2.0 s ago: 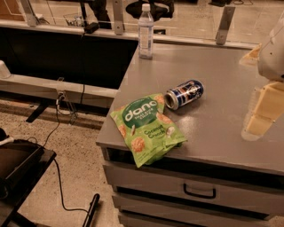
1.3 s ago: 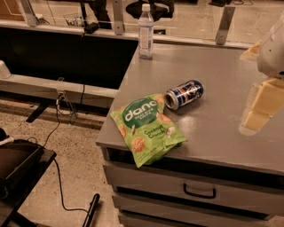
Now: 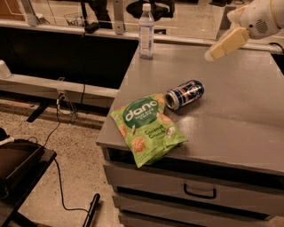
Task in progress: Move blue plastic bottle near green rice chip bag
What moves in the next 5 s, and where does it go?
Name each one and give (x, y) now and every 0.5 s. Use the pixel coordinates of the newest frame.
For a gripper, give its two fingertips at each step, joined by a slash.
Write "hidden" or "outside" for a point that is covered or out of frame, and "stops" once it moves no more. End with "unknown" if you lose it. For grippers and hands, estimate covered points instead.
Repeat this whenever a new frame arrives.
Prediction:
robot gripper: (208, 57)/(229, 16) (200, 49)/(223, 8) (187, 43)/(213, 6) (172, 38)/(202, 7) (158, 31)/(193, 6) (151, 31)/(186, 6) (147, 33)/(181, 5) (146, 35)/(177, 6) (142, 36)/(171, 6) (136, 37)/(164, 7) (133, 38)/(161, 10)

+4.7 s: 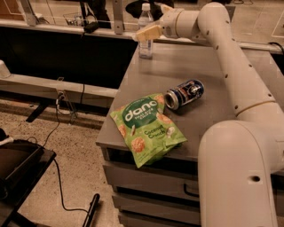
clear plastic water bottle: (146, 33) (146, 33) (146, 33) (146, 33) (142, 34) (139, 35) (142, 35) (147, 35) (150, 37) (153, 40) (156, 45)
robot gripper: (134, 38)/(162, 8) (133, 39)/(160, 11) (132, 40)/(158, 14) (131, 39)/(154, 16) (132, 36)/(145, 21) (133, 34)/(139, 24) (137, 33)/(143, 24) (143, 33)/(148, 24) (147, 36)/(152, 26) (151, 38)/(156, 28) (154, 43)/(159, 33)

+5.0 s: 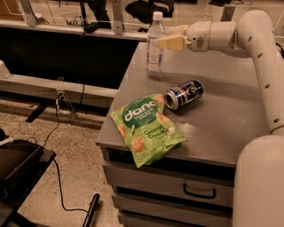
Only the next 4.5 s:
clear plastic water bottle: (156, 45) (154, 54) (154, 60) (152, 64) (151, 65) (149, 65) (149, 65) (150, 66) stops
robot gripper: (154, 43)/(159, 33) (153, 53)/(158, 42) (152, 60)/(157, 47) (151, 64)/(156, 50) (150, 65)/(155, 50) (149, 66)/(154, 50) (154, 73)/(158, 46) (163, 79)/(165, 42) (172, 76)/(176, 38) (180, 74)/(188, 35)

